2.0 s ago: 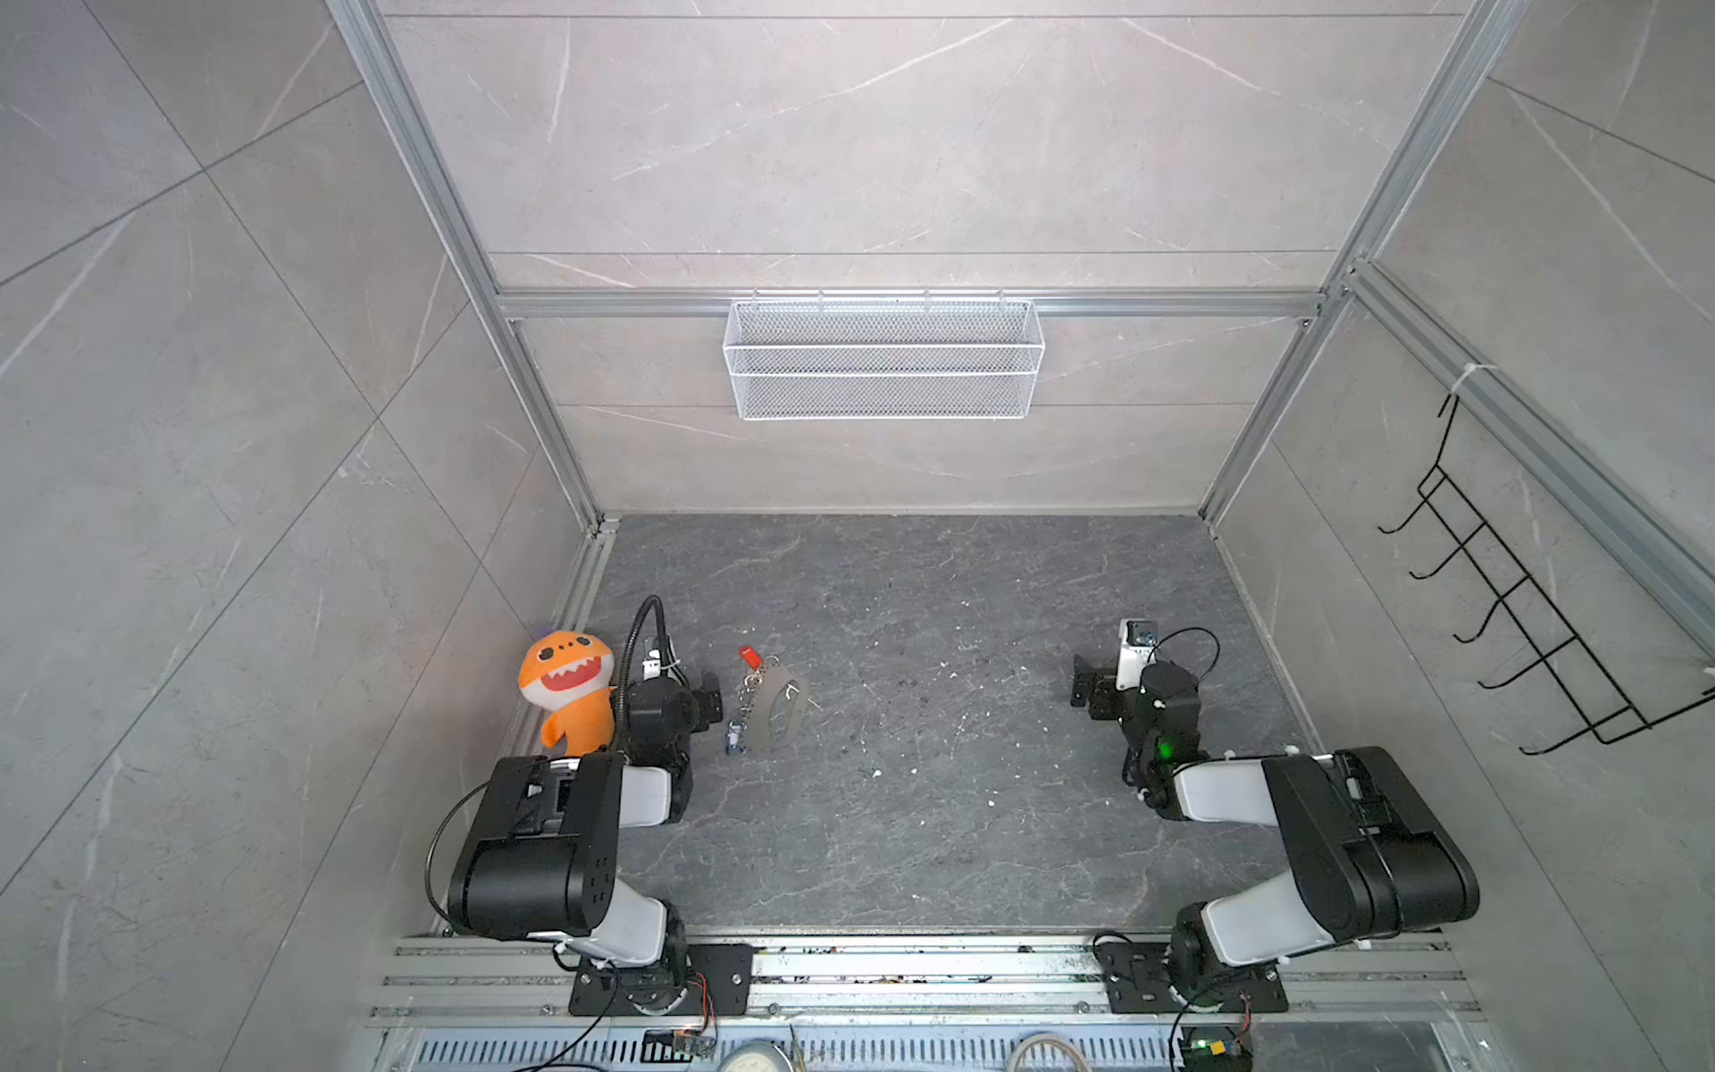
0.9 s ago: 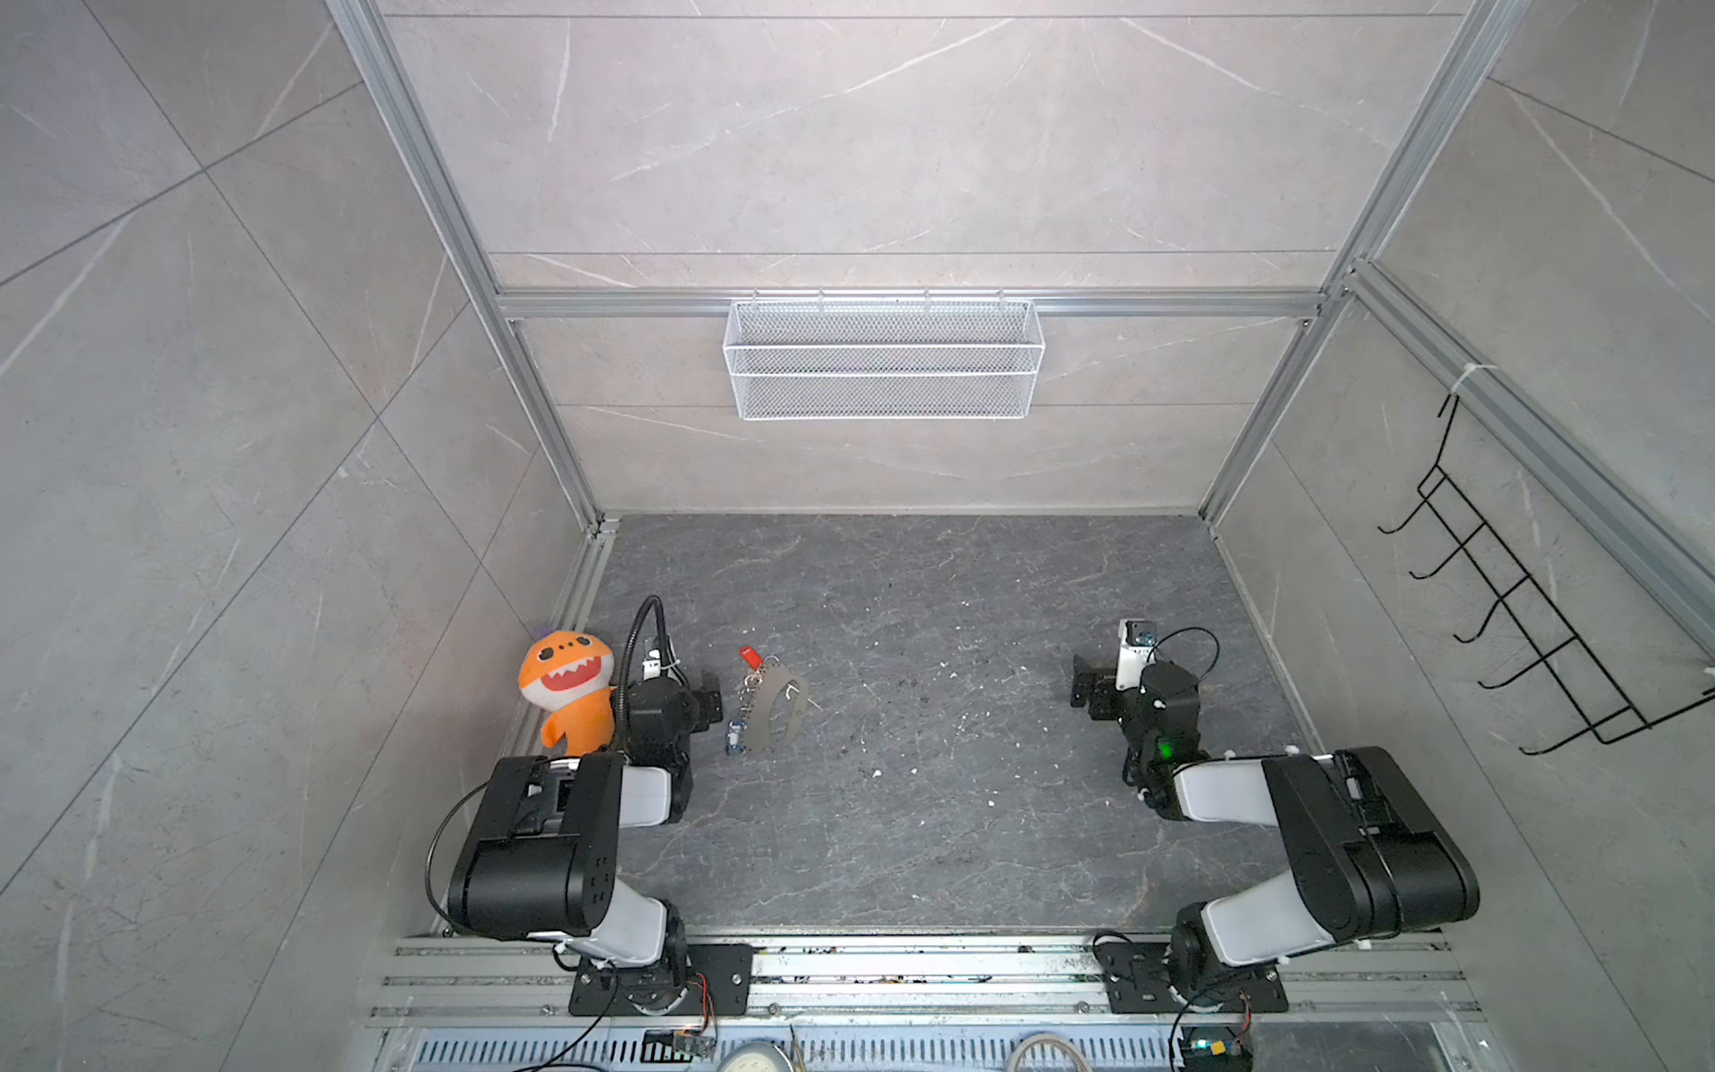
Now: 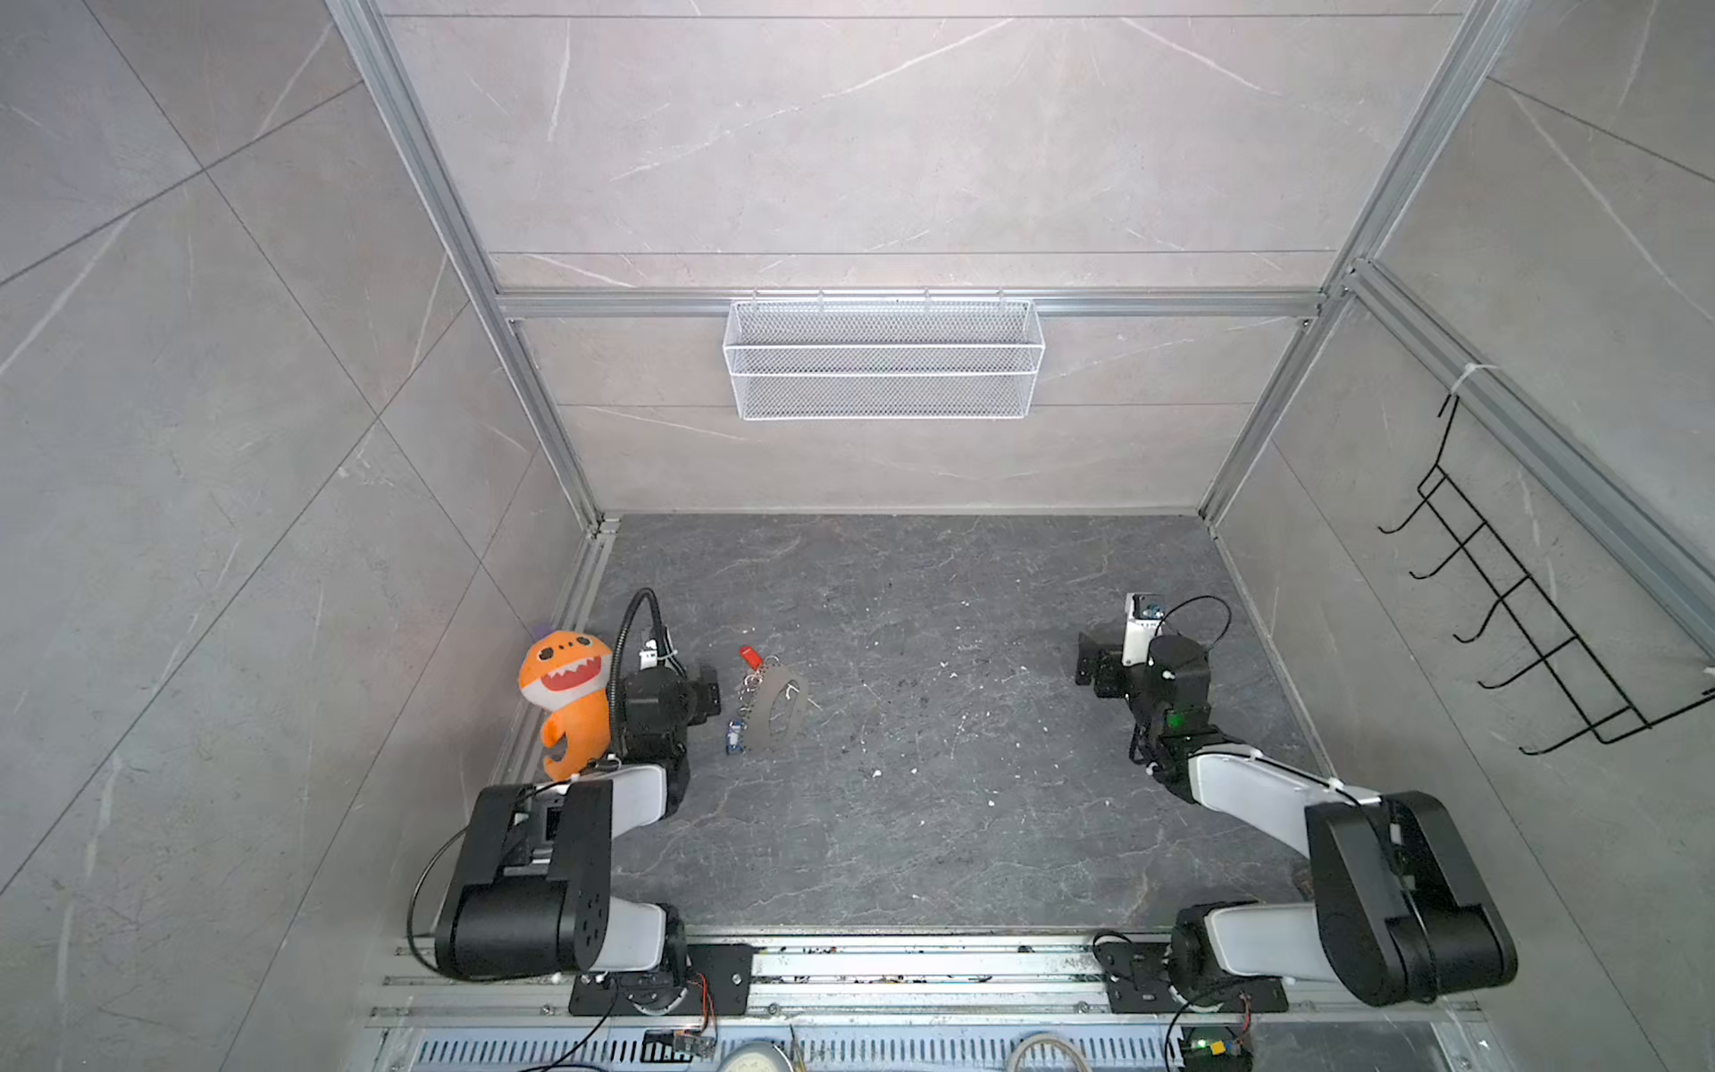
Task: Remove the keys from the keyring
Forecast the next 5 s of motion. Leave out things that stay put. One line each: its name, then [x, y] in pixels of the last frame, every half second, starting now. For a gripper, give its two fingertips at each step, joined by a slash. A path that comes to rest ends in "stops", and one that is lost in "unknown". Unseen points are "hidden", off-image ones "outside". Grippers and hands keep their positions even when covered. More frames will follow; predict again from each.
robot's left gripper: [634, 677]/[699, 664] [586, 642]/[645, 598] [596, 702]/[621, 640] [696, 688]/[727, 654] [736, 674]/[764, 655] [744, 649]/[774, 638] [776, 669]/[806, 661] [762, 671]/[796, 660] [677, 715]/[720, 682] [656, 743]/[698, 707] [657, 747]/[699, 710]
robot's right gripper: [1081, 639]/[1145, 639] [1113, 592]/[1174, 622] [1033, 625]/[1080, 649] [948, 677]/[988, 677] [921, 702]/[959, 695] [918, 706]/[957, 698] [922, 706]/[961, 698] [919, 707]/[952, 699] [792, 743]/[818, 722] [712, 741]/[739, 717] [712, 746]/[737, 721]

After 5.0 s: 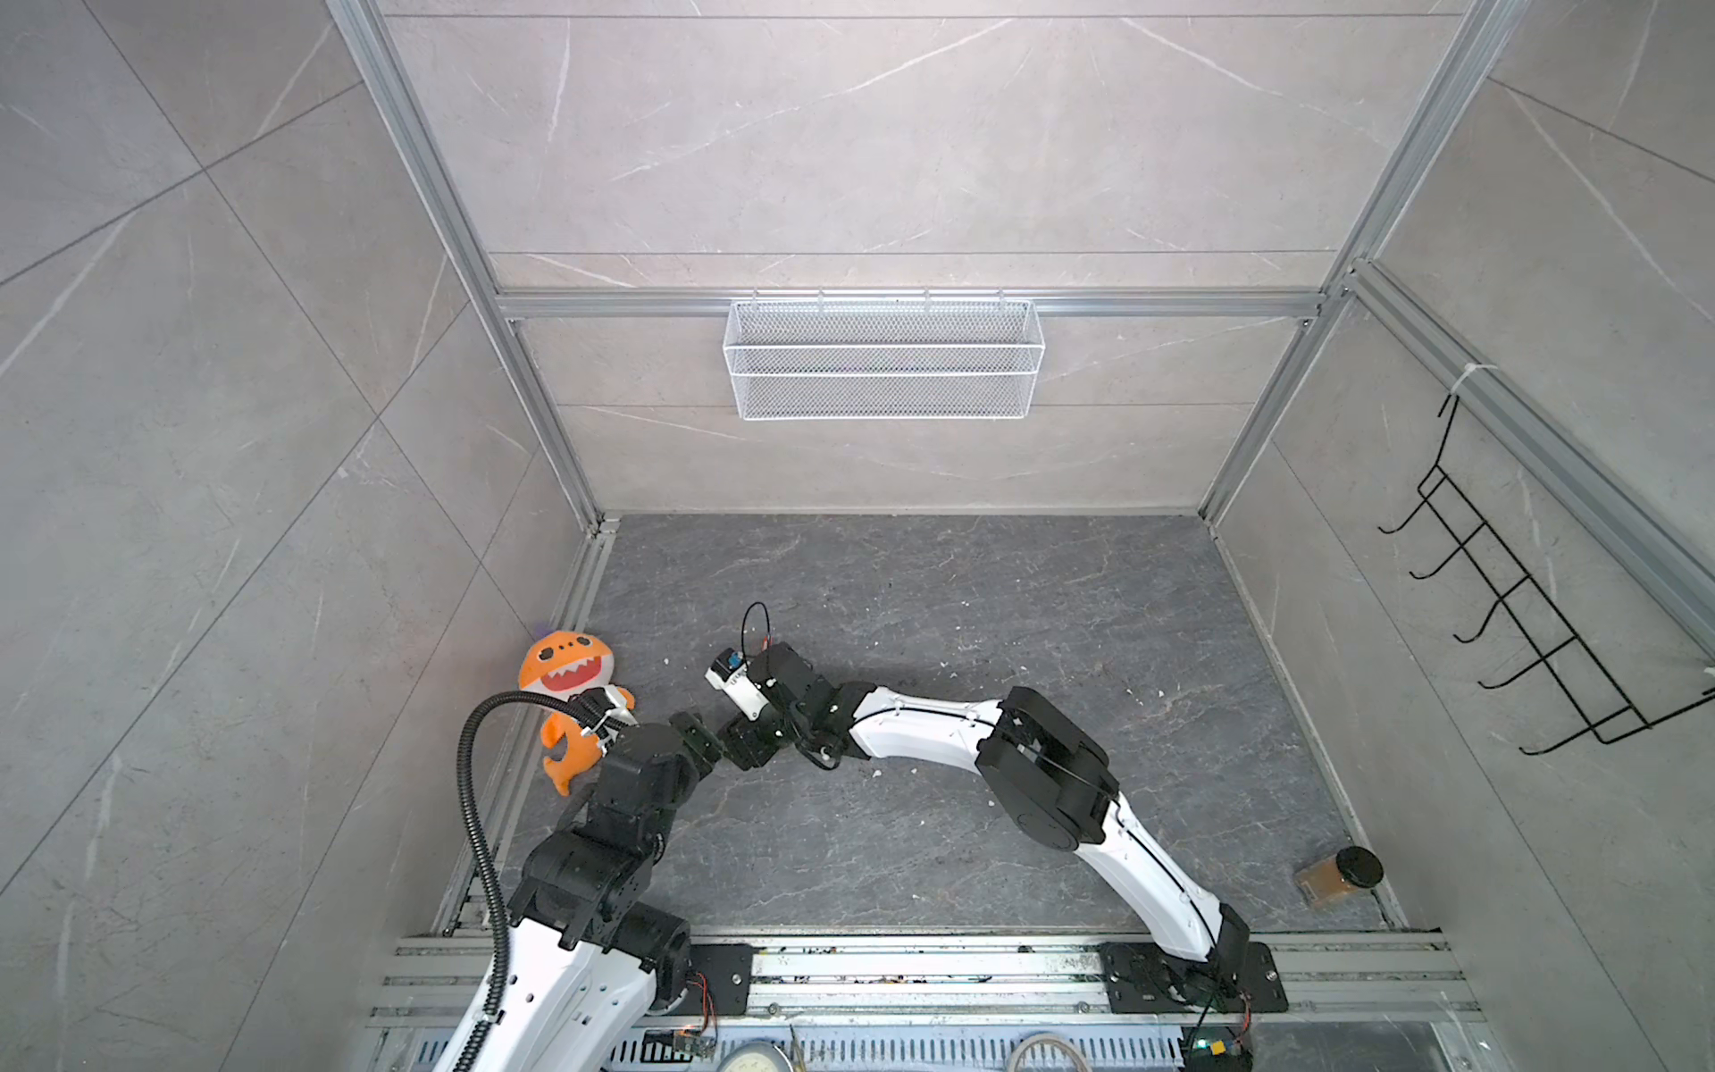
metal keyring with red and blue keys: hidden [764, 705] [766, 705] [782, 707] [824, 711] [869, 743] [894, 716] [910, 733] stops
robot's left gripper: [657, 747]/[699, 710] [658, 750]/[701, 713] [664, 750]/[706, 714] [677, 748]/[721, 713] [732, 730]/[764, 709] [788, 712]/[818, 698] [824, 693]/[858, 687] [869, 694]/[897, 703] [912, 708]/[940, 727] [882, 684]/[920, 703] [895, 687]/[920, 701]
robot's right gripper: [712, 746]/[737, 721] [722, 760]/[737, 740] [739, 749]/[741, 747] [780, 750]/[780, 750] [837, 738]/[837, 738] [874, 705]/[874, 705] [907, 701]/[907, 701] [929, 688]/[929, 688] stops

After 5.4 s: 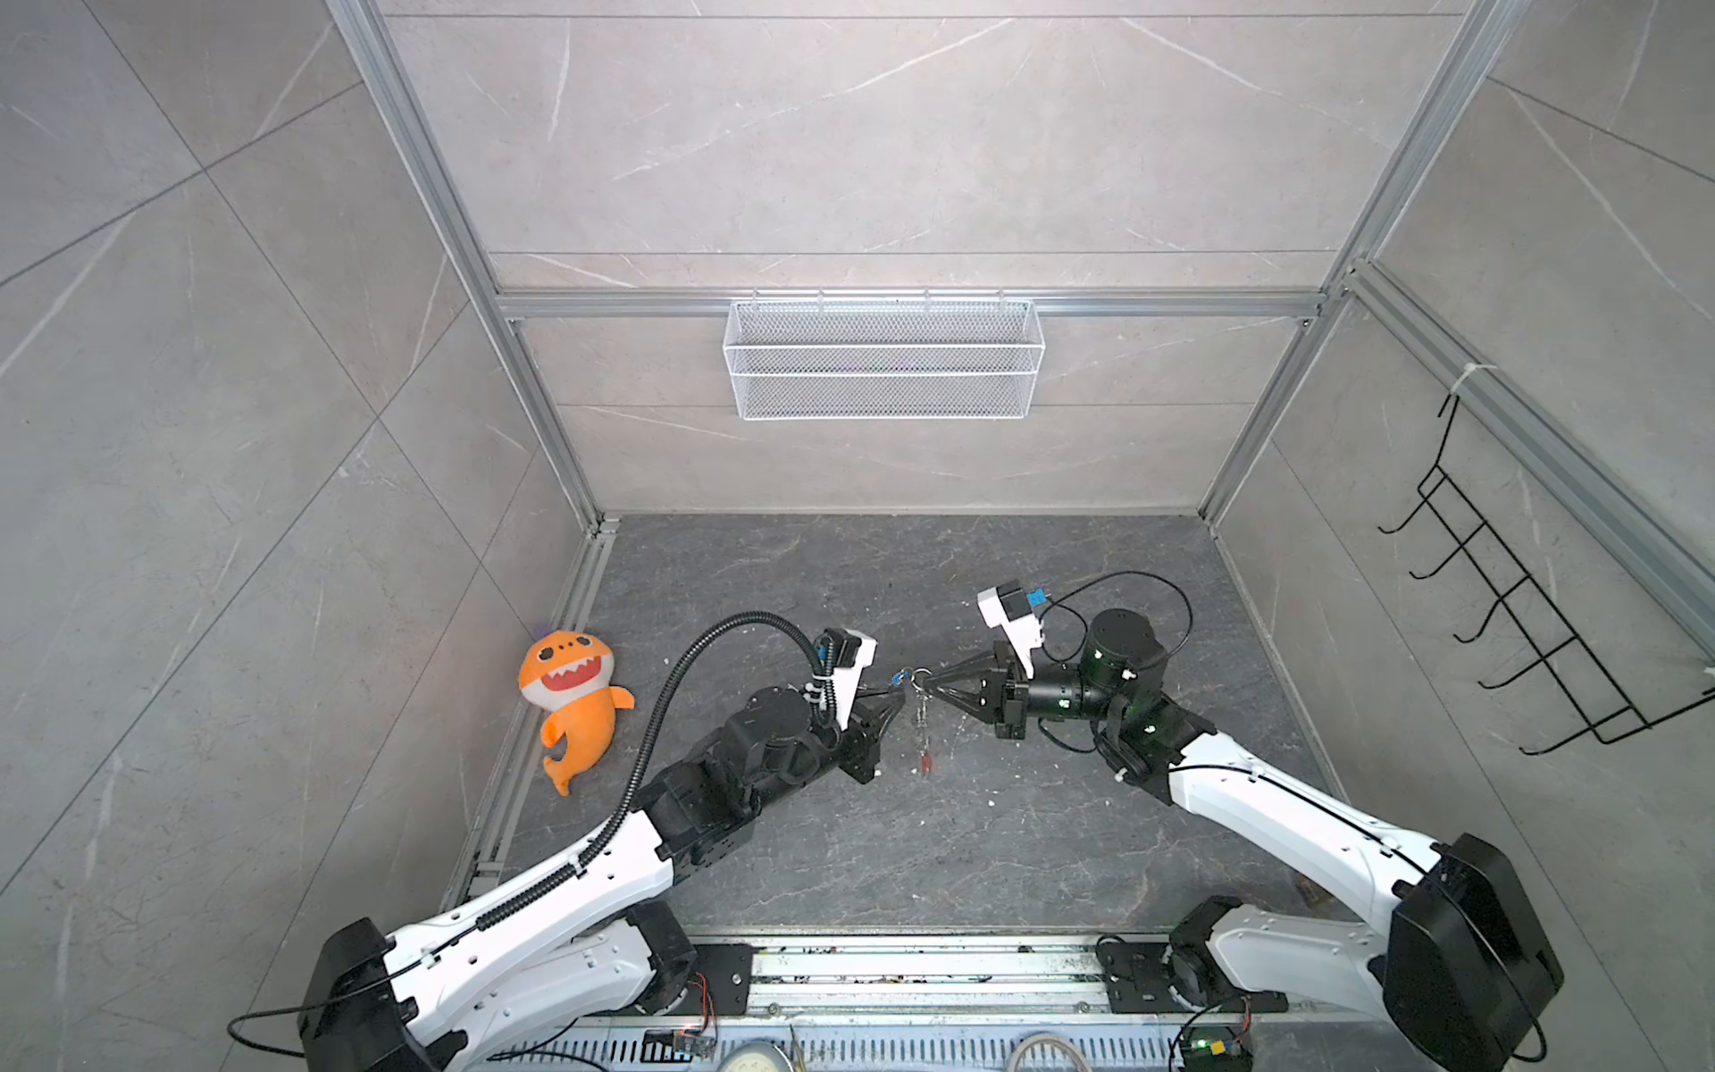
metal keyring with red and blue keys: [919, 724] [919, 731] [914, 729] [900, 742] [887, 749] [880, 718] [905, 727] [901, 721] [904, 721] [906, 727] [908, 742]
robot's left gripper: [898, 684]/[903, 688] [896, 693]/[897, 694] [897, 692]/[898, 693] [894, 689]/[896, 690] [917, 643]/[929, 653] [869, 636]/[894, 653] [873, 663]/[892, 676] [893, 662]/[907, 673] [901, 665]/[907, 670] [903, 668]/[904, 668] [908, 686]/[909, 686]
robot's right gripper: [924, 685]/[924, 685] [924, 689]/[924, 689] [923, 694]/[923, 694] [907, 703]/[907, 703] [895, 708]/[895, 708] [900, 685]/[900, 685] [910, 681]/[910, 681] [909, 682]/[909, 682] [909, 682]/[909, 682] [908, 683]/[908, 683] [913, 712]/[913, 703]

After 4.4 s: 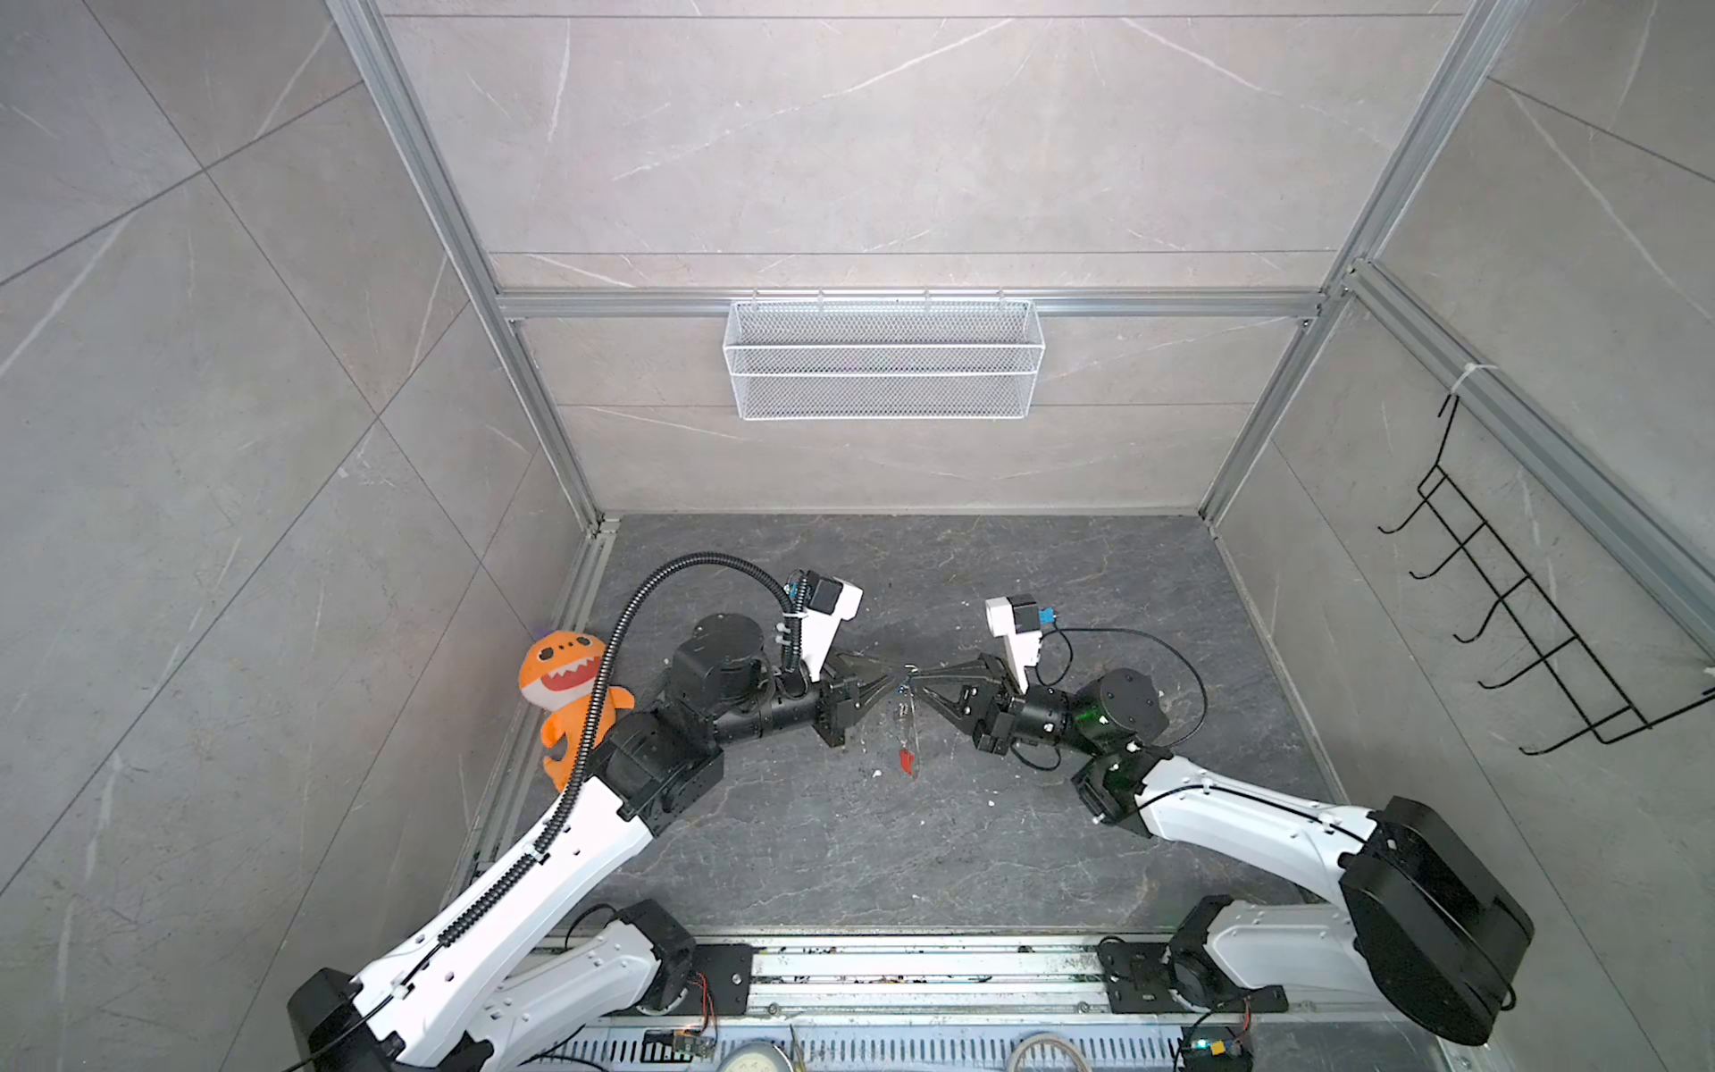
metal keyring with red and blue keys: [906, 724] [907, 739] [911, 753] [918, 763] [923, 775] [916, 788] [915, 799] [927, 784] [924, 788] [916, 792] [901, 790]
robot's left gripper: [904, 667]/[905, 667] [907, 681]/[907, 681] [910, 695]/[910, 696] [916, 705]/[917, 705] [925, 722]/[925, 722] [927, 725]/[927, 725] [925, 725]/[925, 725] [919, 727]/[919, 728] [915, 730]/[915, 731] [910, 738]/[910, 738] [902, 739]/[902, 740]
robot's right gripper: [910, 682]/[910, 682] [911, 704]/[910, 696] [928, 736]/[927, 721] [955, 744]/[956, 723] [942, 747]/[948, 716] [928, 750]/[932, 725] [926, 747]/[926, 745] [937, 743]/[938, 741] [941, 742]/[941, 741] [911, 763]/[912, 760] [956, 767]/[966, 731]

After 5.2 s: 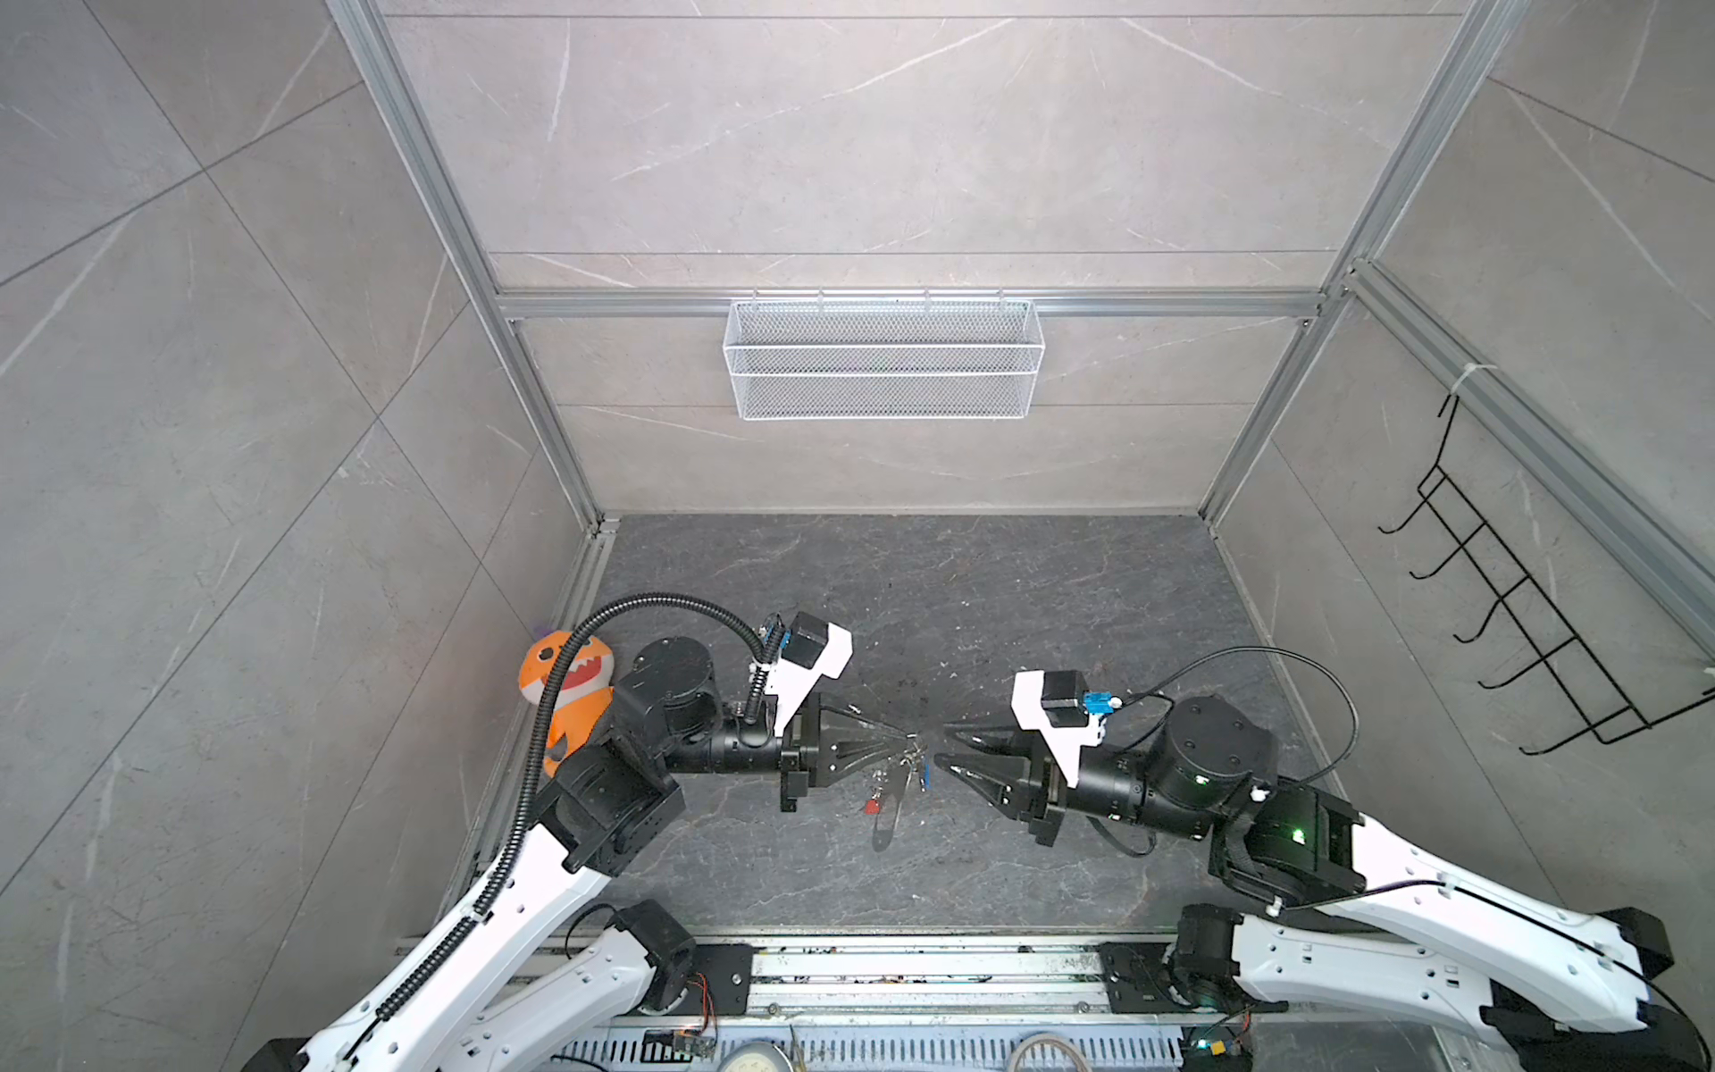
metal keyring with red and blue keys: [892, 791] [903, 791] [900, 788] [902, 781] [924, 757] [947, 734] [943, 751] [946, 753] [941, 758] [916, 745] [911, 737]
robot's left gripper: [902, 740]/[902, 740] [902, 740]/[902, 740] [901, 740]/[901, 741] [900, 737]/[900, 738] [865, 673]/[896, 709] [910, 678]/[925, 696] [930, 693]/[938, 709] [941, 710]/[943, 717] [934, 712]/[934, 713] [916, 700]/[916, 701] [911, 696]/[911, 696]
robot's right gripper: [935, 758]/[941, 732] [914, 764]/[918, 742] [914, 744]/[916, 732] [909, 738]/[909, 738] [938, 702]/[938, 702] [963, 684]/[963, 684] [948, 711]/[948, 711] [942, 708]/[942, 708] [934, 705]/[934, 705] [954, 686]/[955, 666] [920, 706]/[920, 696]

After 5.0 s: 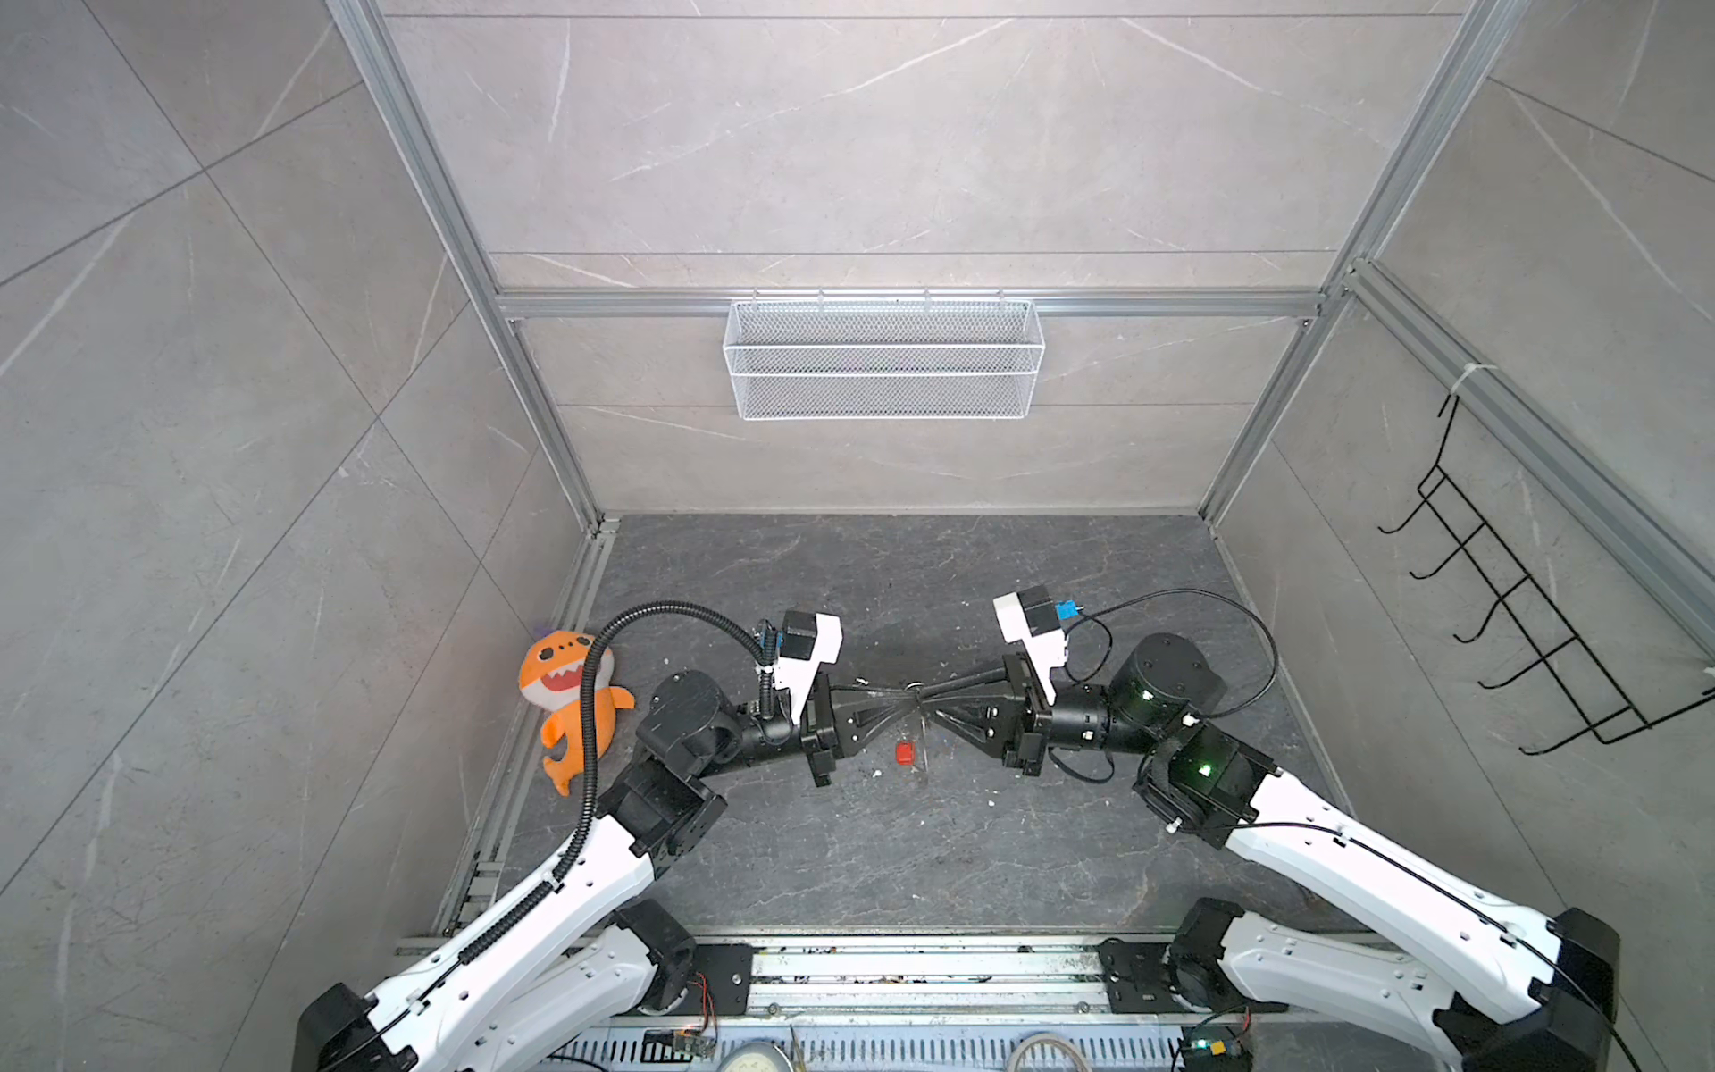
metal keyring with red and blue keys: [911, 737] [911, 745] [913, 748] [915, 753] [916, 756] [913, 764] [917, 763] [916, 773] stops
robot's left gripper: [911, 696]/[911, 696] [908, 700]/[908, 701] [907, 705]/[908, 705] [909, 710]/[909, 711] [911, 724]/[911, 725] [912, 725]/[912, 725] [909, 718]/[909, 719] [898, 699]/[904, 728] [912, 700]/[919, 721] [915, 724]/[922, 746] [923, 735]/[925, 746]
robot's right gripper: [920, 706]/[920, 696] [933, 707]/[934, 691] [924, 696]/[924, 686] [922, 711]/[923, 692] [921, 731]/[920, 698] [917, 727]/[917, 709] [920, 716]/[920, 712] [924, 727]/[924, 727] [927, 750]/[927, 750] stops

